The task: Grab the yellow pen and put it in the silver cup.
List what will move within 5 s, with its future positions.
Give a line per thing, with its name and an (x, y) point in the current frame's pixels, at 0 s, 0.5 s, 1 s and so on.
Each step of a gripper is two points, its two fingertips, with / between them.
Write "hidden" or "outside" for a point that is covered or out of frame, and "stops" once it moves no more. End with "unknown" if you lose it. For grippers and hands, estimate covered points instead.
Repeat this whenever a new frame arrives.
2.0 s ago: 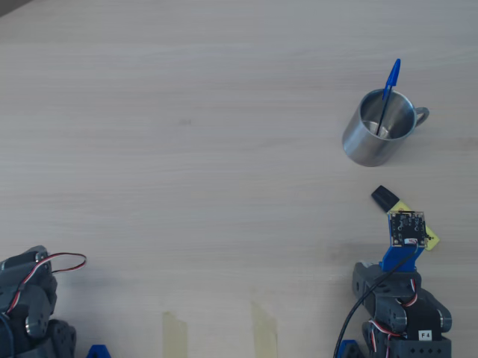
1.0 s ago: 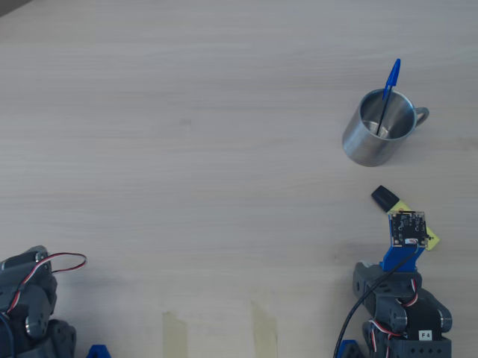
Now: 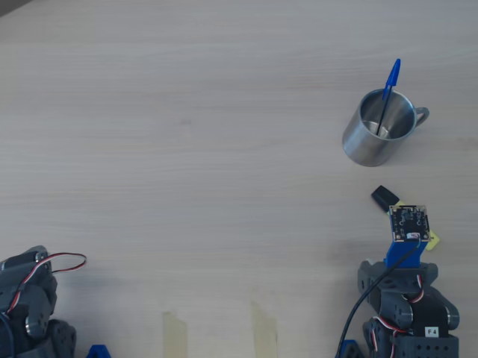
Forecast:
gripper: (370, 251)/(400, 279) (385, 241)/(422, 267) (386, 233)/(429, 250) (376, 227)/(421, 234) (363, 228)/(407, 231) (368, 240)/(411, 246) (381, 239)/(423, 251) (384, 239)/(425, 252) (390, 244)/(430, 260) (394, 242)/(434, 259) (395, 240)/(435, 256)

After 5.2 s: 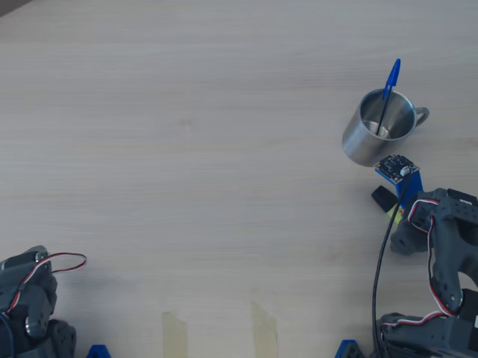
gripper: (396, 239)/(435, 256) (397, 224)/(436, 241) (389, 212)/(429, 227) (386, 212)/(426, 226) (386, 212)/(416, 223) (386, 212)/(413, 222) (385, 214)/(406, 221) (385, 211)/(405, 218) (385, 211)/(405, 218) (385, 211)/(399, 216) (385, 212)/(397, 217)

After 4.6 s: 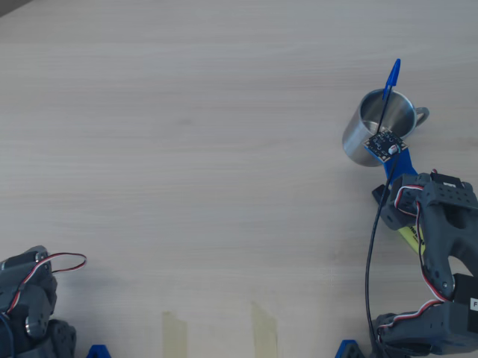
yellow highlighter with black cap: (403, 220) (403, 220) (403, 220) (397, 218) (391, 215) (384, 212) (365, 204) (351, 180) (339, 145) (330, 116) (341, 108)
gripper: (385, 211)/(399, 216) (385, 212)/(397, 217) (385, 212)/(397, 217) (384, 209)/(396, 214) (378, 205)/(391, 211) (370, 194)/(383, 201) (353, 184)/(365, 191) (333, 152)/(342, 160) (324, 120)/(331, 128) (330, 94)/(335, 100) (339, 89)/(344, 94)

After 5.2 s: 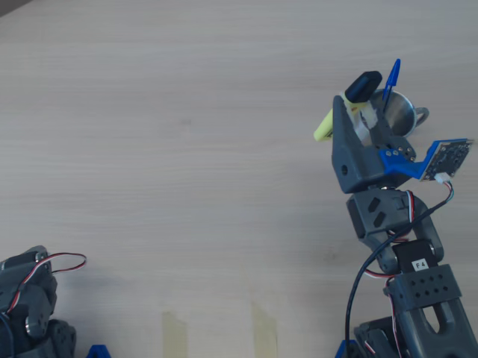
yellow highlighter with black cap: (348, 106) (391, 91) (425, 86) (456, 89) (462, 89) (451, 92) (441, 101) (442, 101) (442, 100) (439, 98) (433, 96)
gripper: (351, 86)/(357, 92) (393, 72)/(398, 77) (423, 69)/(429, 75) (462, 73)/(468, 78) (468, 73)/(475, 78) (456, 77)/(462, 82) (442, 86)/(449, 92) (440, 85)/(446, 93) (437, 86)/(444, 94) (436, 86)/(442, 93) (434, 78)/(441, 85)

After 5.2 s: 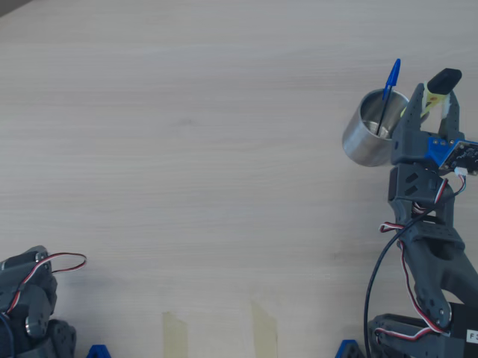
yellow highlighter with black cap: (431, 95) (412, 89) (406, 86) (401, 96) (395, 106) (394, 109) (393, 110) (393, 113) stops
gripper: (430, 78)/(437, 84) (416, 74)/(422, 81) (406, 70)/(413, 76) (398, 81)/(405, 88) (392, 91)/(398, 98) (391, 96)/(397, 103) (391, 96)/(397, 103) (391, 96)/(397, 103) (391, 96)/(408, 114) (391, 97)/(411, 118) (394, 83)/(414, 102)

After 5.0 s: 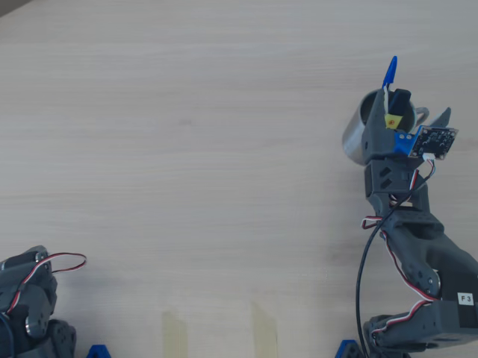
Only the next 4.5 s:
gripper: (394, 83)/(414, 102) (391, 73)/(413, 90) (397, 82)/(420, 99) (391, 110)/(413, 126) (386, 135)/(407, 150) (382, 149)/(401, 165) (374, 170)/(395, 190) (368, 192)/(390, 216) (363, 216)/(387, 244) (360, 239)/(386, 269)

